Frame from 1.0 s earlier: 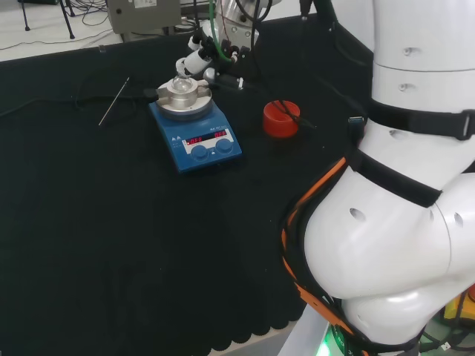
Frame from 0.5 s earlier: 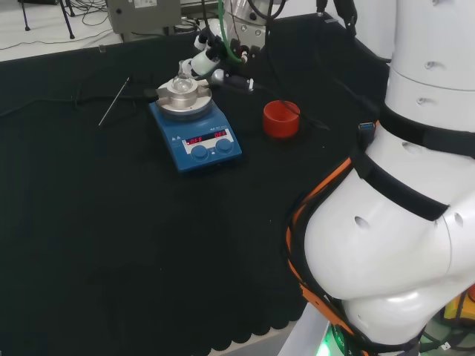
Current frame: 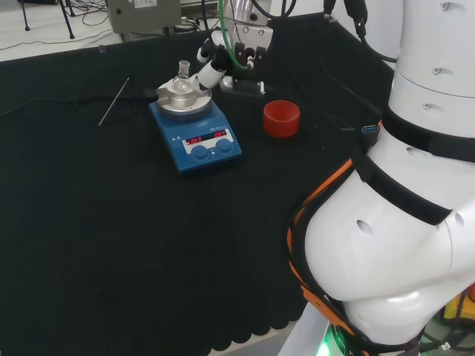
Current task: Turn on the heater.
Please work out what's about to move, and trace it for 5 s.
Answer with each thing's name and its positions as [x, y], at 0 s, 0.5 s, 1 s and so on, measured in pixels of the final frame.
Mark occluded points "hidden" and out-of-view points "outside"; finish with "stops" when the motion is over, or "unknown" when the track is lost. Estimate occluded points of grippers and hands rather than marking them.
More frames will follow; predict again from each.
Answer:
robot's hand: [206, 82] [216, 105] [219, 117] [223, 118] [221, 130] [218, 135] [218, 139] [217, 143] stops

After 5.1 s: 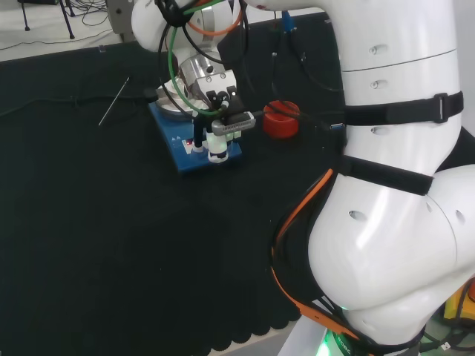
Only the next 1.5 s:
robot's hand: [220, 143] [220, 130] [221, 126] [221, 127]

